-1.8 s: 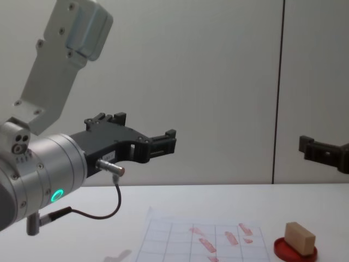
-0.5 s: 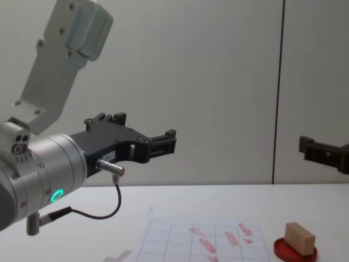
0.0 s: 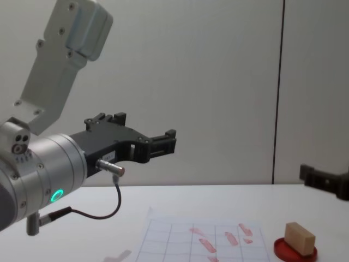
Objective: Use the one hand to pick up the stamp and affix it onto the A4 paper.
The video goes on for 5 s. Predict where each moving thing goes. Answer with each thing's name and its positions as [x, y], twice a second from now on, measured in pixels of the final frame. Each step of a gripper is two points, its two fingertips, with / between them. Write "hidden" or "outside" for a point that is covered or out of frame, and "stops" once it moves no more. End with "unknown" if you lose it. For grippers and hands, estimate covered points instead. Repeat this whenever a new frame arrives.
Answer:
robot's right gripper: [301, 171]/[347, 167] [297, 200]/[340, 200] [293, 197]/[335, 197] [296, 208]/[338, 211] [297, 206]/[337, 208] [297, 201]/[336, 202] [294, 211]/[333, 212] [290, 230]/[328, 228] [288, 239]/[324, 230] [282, 241]/[317, 228] [280, 236]/[314, 223]

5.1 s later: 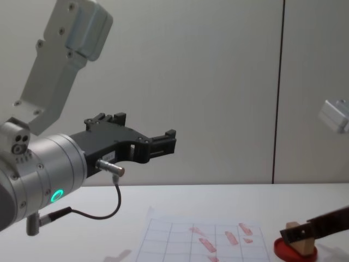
wooden block stamp: [300, 239] [300, 239] [303, 239] [303, 240] [304, 241] [305, 237] [302, 215] [289, 191] [262, 179] [237, 185] [216, 198]
robot's right gripper: [280, 236]/[313, 223] [288, 232]/[305, 225] [293, 229]/[301, 226] [293, 229]/[301, 226] [294, 233]/[302, 229] [296, 230]/[304, 226] [295, 209]/[302, 204] [282, 182]/[288, 177] [254, 173]/[259, 166] [230, 177]/[235, 170] [210, 191]/[214, 183]

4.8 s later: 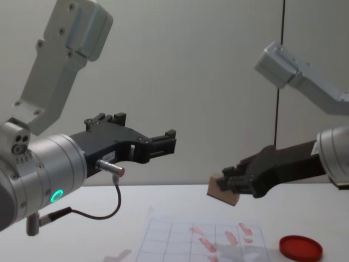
wooden block stamp: [224, 190] [204, 211] [189, 235] [184, 250] hidden hidden hidden hidden hidden hidden hidden
robot's right gripper: [218, 184]/[222, 177] [198, 203]/[201, 196] [182, 226]/[185, 218] [180, 258]/[182, 249] outside outside outside outside outside outside outside

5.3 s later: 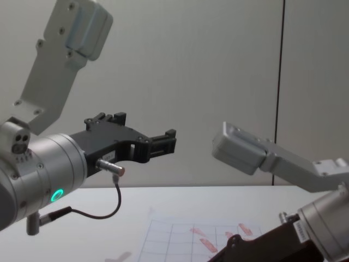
wooden block stamp: hidden hidden hidden [215, 231] [233, 230] [267, 223] [298, 216] [314, 213] [318, 207] [313, 215] [310, 221]
white grid paper with red marks: [203, 244] [207, 241] [208, 240] stops
robot's right gripper: outside outside [192, 254]/[193, 242] [200, 229]/[203, 218] [226, 225]/[230, 216] [259, 217]/[264, 209] [287, 211]/[293, 203] [304, 207]/[311, 200] [310, 201]/[317, 195] [306, 207]/[312, 201] [301, 214]/[308, 208]

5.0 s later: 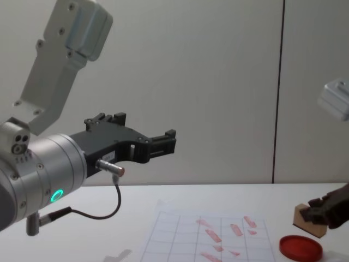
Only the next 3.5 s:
wooden block stamp: [310, 221] [317, 226] [332, 233] [335, 235] stops
robot's right gripper: [301, 214]/[308, 208] [300, 218]/[307, 211] [292, 225]/[312, 207] [284, 214]/[311, 186] [272, 182]/[298, 150] [265, 159]/[292, 124] [263, 150]/[292, 114] [263, 147]/[291, 111]

